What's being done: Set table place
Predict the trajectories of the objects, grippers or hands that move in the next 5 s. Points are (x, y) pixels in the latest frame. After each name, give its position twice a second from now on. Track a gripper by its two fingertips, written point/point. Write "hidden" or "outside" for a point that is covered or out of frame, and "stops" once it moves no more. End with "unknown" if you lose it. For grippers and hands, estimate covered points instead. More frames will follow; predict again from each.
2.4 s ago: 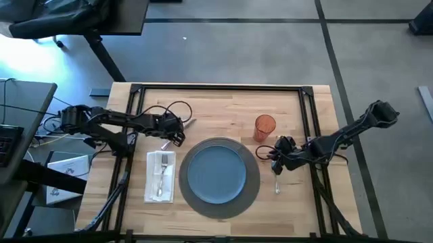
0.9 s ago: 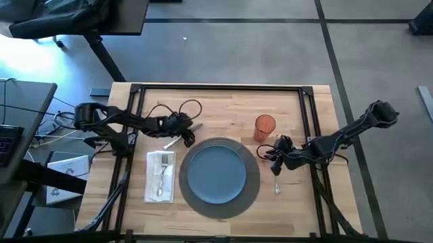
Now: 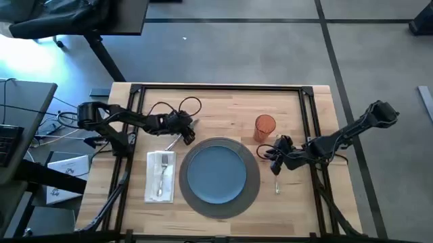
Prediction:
left gripper: (183, 136)/(181, 134) (183, 136)/(180, 133) (182, 136)/(180, 134) (181, 137)/(179, 134) (181, 137)/(179, 134) (181, 137)/(179, 134) (181, 136)/(179, 134) (179, 138)/(175, 131) (175, 140)/(171, 131) (173, 142)/(168, 133) (169, 145)/(164, 138)
right gripper: (265, 157)/(267, 152) (265, 157)/(267, 152) (265, 157)/(267, 152) (265, 157)/(267, 152) (265, 157)/(267, 152) (265, 157)/(267, 152) (265, 157)/(267, 152) (260, 158)/(261, 153) (239, 148)/(241, 142) (209, 131)/(211, 125) (193, 131)/(193, 125)

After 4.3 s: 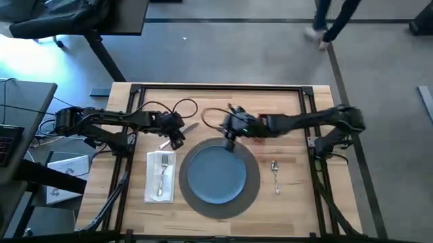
silver table knife: (179, 136) (179, 136) (182, 137) (185, 139) (189, 141) (189, 140) (189, 138) stops
left gripper: (175, 140)/(170, 131) (169, 144)/(164, 137) (171, 146)/(165, 139) (173, 147)/(168, 140) (176, 148)/(171, 141) (179, 146)/(174, 139) (182, 143)/(177, 137) (184, 142)/(179, 137) (185, 142)/(181, 138) (187, 144)/(184, 139) (185, 138)/(182, 132)
right gripper: (218, 131)/(220, 125) (197, 131)/(197, 124) (194, 132)/(194, 126) (196, 134)/(195, 129) (199, 136)/(197, 132) (198, 135)/(196, 131) (197, 132)/(195, 129) (199, 129)/(197, 126) (200, 127)/(198, 123) (193, 130)/(191, 126) (193, 128)/(192, 123)

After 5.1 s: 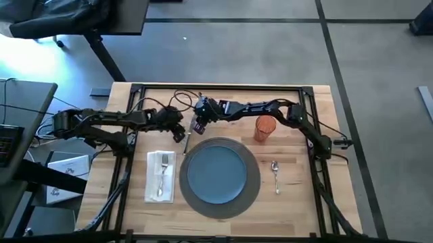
left gripper: (184, 137)/(181, 130) (182, 133)/(183, 126) (184, 127)/(186, 122) (184, 123)/(187, 120) (185, 124)/(187, 122) (187, 126)/(189, 124) (187, 126)/(189, 124) (188, 127)/(190, 125) (189, 127)/(191, 125) stops

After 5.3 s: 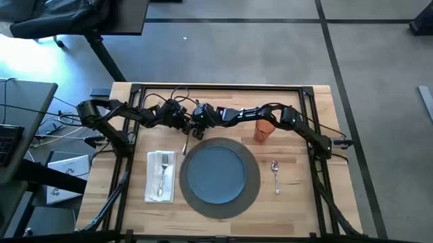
silver table knife: (188, 135) (190, 130) (191, 126) (192, 122) (192, 123) (192, 124) (192, 123) (192, 123) stops
left gripper: (192, 127)/(194, 124) (193, 124)/(194, 122) (193, 121)/(194, 119) (194, 119)/(194, 117) (194, 119)/(194, 117) (194, 119)/(194, 117) (194, 119)/(194, 117) (194, 118)/(194, 116) (194, 117)/(194, 115) (194, 117)/(194, 113) (195, 116)/(194, 109)
right gripper: (193, 128)/(191, 124) (200, 126)/(198, 120) (208, 124)/(206, 117) (212, 122)/(210, 114) (200, 119)/(200, 111) (192, 117)/(192, 110) (190, 117)/(190, 111) (190, 116)/(190, 112) (190, 115)/(190, 112) (190, 114)/(190, 111) (190, 111)/(190, 109)

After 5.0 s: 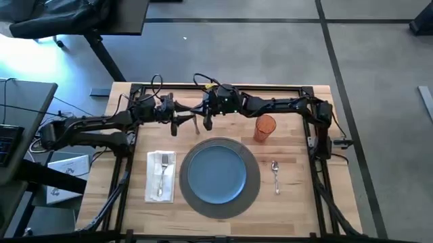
left gripper: (195, 116)/(194, 109) (193, 120)/(192, 113) (193, 120)/(192, 113) (192, 119)/(192, 116) (192, 119)/(191, 116) (193, 118)/(192, 113) (186, 112)/(185, 106) (176, 107)/(174, 102) (176, 109)/(173, 105) (182, 115)/(180, 111) (189, 121)/(187, 117)
right gripper: (190, 111)/(190, 109) (190, 120)/(190, 117) (190, 125)/(190, 120) stops

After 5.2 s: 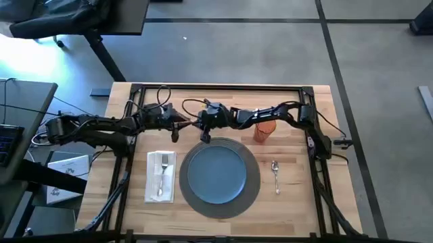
silver table knife: (187, 121) (187, 121) (189, 124) (190, 131) (189, 134) (190, 133) (201, 140) (223, 162) (246, 184) (270, 188) (273, 188)
left gripper: (191, 123)/(190, 119) (191, 122)/(191, 119) (191, 124)/(191, 122) (191, 132)/(191, 129) (191, 135)/(191, 133) (192, 133)/(192, 131) (192, 133)/(193, 130) (192, 137)/(193, 132) (191, 142)/(192, 135) stops
right gripper: (192, 125)/(192, 123) (192, 125)/(192, 122) (198, 130)/(198, 122) (196, 139)/(194, 132) (193, 143)/(192, 137) (192, 139)/(192, 135) (202, 143)/(202, 140) (225, 165)/(226, 162) (248, 187)/(250, 184) (269, 189)/(272, 187) (272, 188)/(274, 186)

